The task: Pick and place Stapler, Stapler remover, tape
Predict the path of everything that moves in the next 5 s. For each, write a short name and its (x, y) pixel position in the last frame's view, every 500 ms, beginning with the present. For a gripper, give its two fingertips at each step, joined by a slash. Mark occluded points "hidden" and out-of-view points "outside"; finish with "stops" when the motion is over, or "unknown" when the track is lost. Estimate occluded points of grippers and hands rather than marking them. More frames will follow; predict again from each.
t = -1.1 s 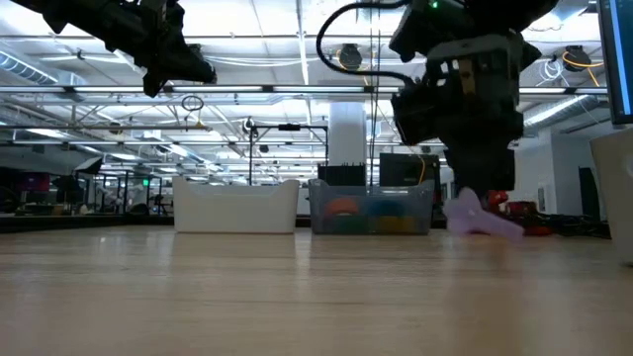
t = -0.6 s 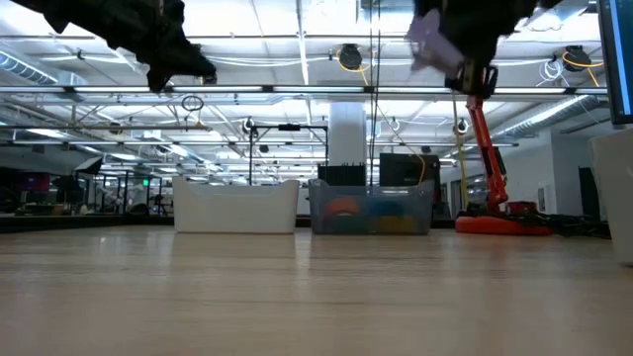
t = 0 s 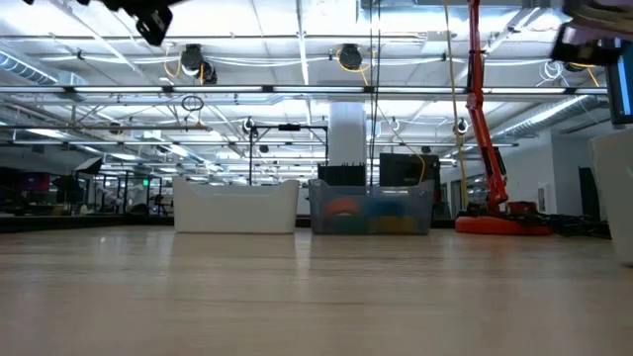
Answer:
robot's left gripper: outside outside (139, 22)/(136, 20) (112, 37)/(110, 35) (105, 36)/(102, 34) (105, 36)/(102, 33) (105, 35)/(102, 32) (106, 32)/(103, 29) (107, 23)/(104, 21) (120, 48)/(118, 47) (126, 70)/(124, 69)
robot's right gripper: (582, 17)/(582, 17) outside outside outside outside outside (544, 7)/(544, 7) (458, 50)/(458, 50) (503, 64)/(503, 64) (511, 94)/(511, 94) (502, 130)/(502, 130)

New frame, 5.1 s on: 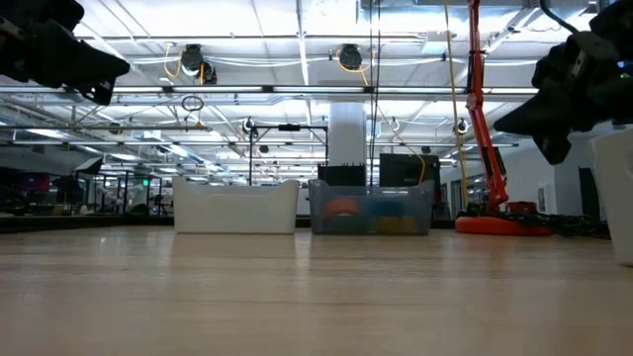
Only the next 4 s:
robot's left gripper: (127, 67)/(125, 65) (121, 68)/(119, 66) (134, 77)/(132, 76) (139, 79)/(137, 78) stops

